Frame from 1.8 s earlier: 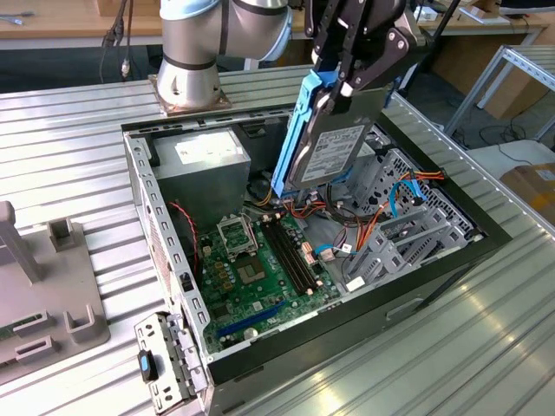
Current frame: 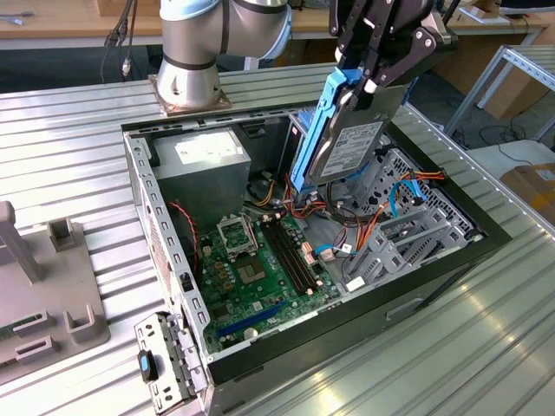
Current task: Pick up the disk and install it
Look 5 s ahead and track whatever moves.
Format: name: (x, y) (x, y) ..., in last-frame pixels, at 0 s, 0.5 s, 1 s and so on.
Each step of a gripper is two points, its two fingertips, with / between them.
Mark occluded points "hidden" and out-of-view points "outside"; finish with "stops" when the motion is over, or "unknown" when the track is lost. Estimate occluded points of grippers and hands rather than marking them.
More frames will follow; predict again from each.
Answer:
hard disk in blue caddy: (350, 128) (355, 127) (360, 126) (364, 127) (367, 130) (369, 133) (374, 134) (379, 132) (383, 131) (393, 136) (406, 150)
black two-finger gripper: (346, 86)/(361, 107) (351, 85)/(366, 106) (356, 84)/(371, 104) (360, 85)/(375, 106) (363, 88)/(378, 109) (366, 91)/(381, 112) (371, 91)/(387, 113) (377, 90)/(393, 112) (382, 89)/(397, 111) (392, 95)/(409, 117) (409, 109)/(428, 132)

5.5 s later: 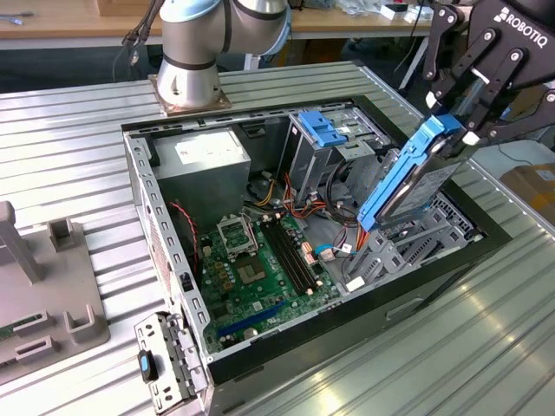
hard disk in blue caddy: (421, 170) (431, 171) (440, 172) (449, 172) (457, 171) (460, 173) (459, 175) (454, 178) (451, 178) stops
black two-finger gripper: (431, 129)/(451, 153) (441, 131)/(461, 155) (451, 133)/(472, 157) (461, 134)/(482, 157) (470, 133)/(491, 156) (472, 135)/(493, 159) (470, 138)/(491, 162) (465, 141)/(485, 166) (460, 142)/(480, 167) (457, 143)/(476, 168) (456, 144)/(475, 168)

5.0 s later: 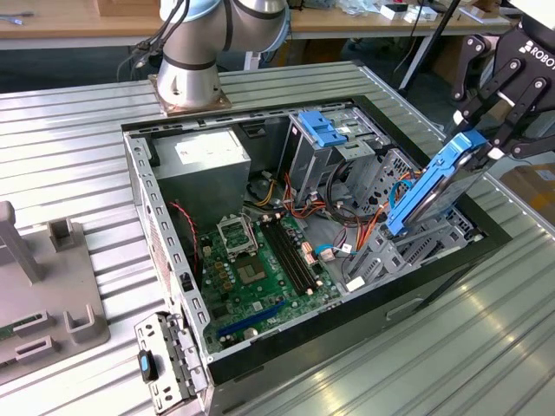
hard disk in blue caddy: (447, 179) (447, 179) (446, 180) (446, 181) (445, 182) (444, 183) (443, 184) (443, 185) (441, 187) (439, 190) (438, 193)
black two-finger gripper: (456, 144)/(475, 168) (455, 145)/(475, 169) (454, 146)/(474, 170) (453, 147)/(473, 171) (453, 148)/(472, 172) (452, 149)/(471, 173) (451, 150)/(470, 175) (450, 151)/(469, 176) (448, 154)/(467, 178) (446, 157)/(464, 181) (443, 160)/(462, 184)

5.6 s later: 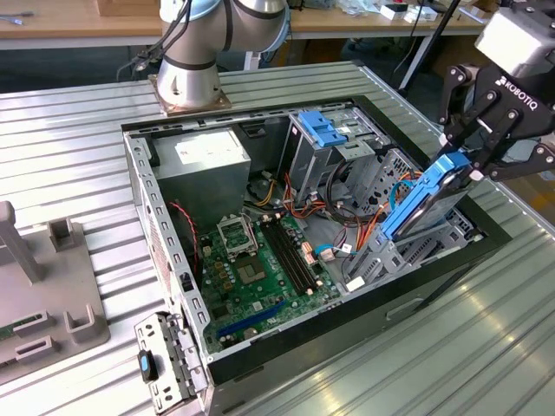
hard disk in blue caddy: (435, 196) (432, 202) (429, 207) (426, 213) (424, 214) (422, 216) (418, 220) (415, 224) stops
black two-finger gripper: (441, 164)/(459, 188) (437, 170)/(455, 194) (434, 177)/(451, 201) (430, 184)/(447, 207) (428, 185)/(445, 208) (425, 188)/(441, 211) (420, 192)/(435, 215) (416, 196)/(431, 219) (413, 200)/(428, 223) stops

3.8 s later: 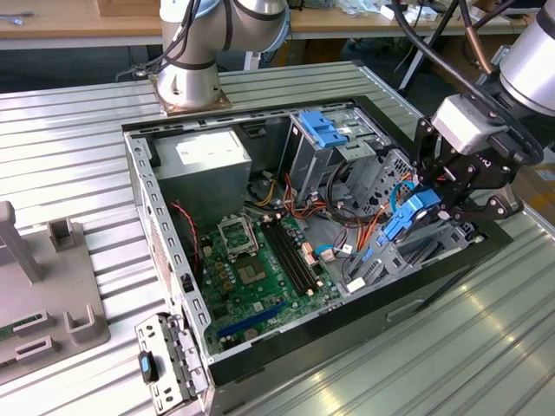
hard disk in blue caddy: (413, 227) (412, 228) (412, 228) (412, 227) (412, 227) (413, 228) (413, 228) (409, 234) (398, 248) stops
black two-finger gripper: (414, 199)/(428, 223) (413, 200)/(428, 224) (412, 201)/(428, 226) (411, 202)/(430, 229) (413, 199)/(432, 225) (419, 194)/(436, 218) (420, 193)/(436, 217) (418, 192)/(438, 217) (413, 188)/(442, 218) stops

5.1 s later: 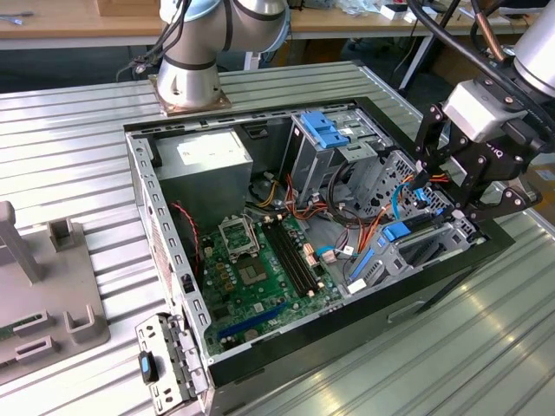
black two-finger gripper: (412, 187)/(442, 218) (412, 187)/(442, 218) (417, 184)/(447, 215) (416, 185)/(447, 216) (411, 191)/(441, 221) (411, 190)/(441, 220) (411, 189)/(441, 219) (411, 189)/(441, 219) (411, 188)/(441, 218) (411, 184)/(440, 213) (410, 177)/(439, 205)

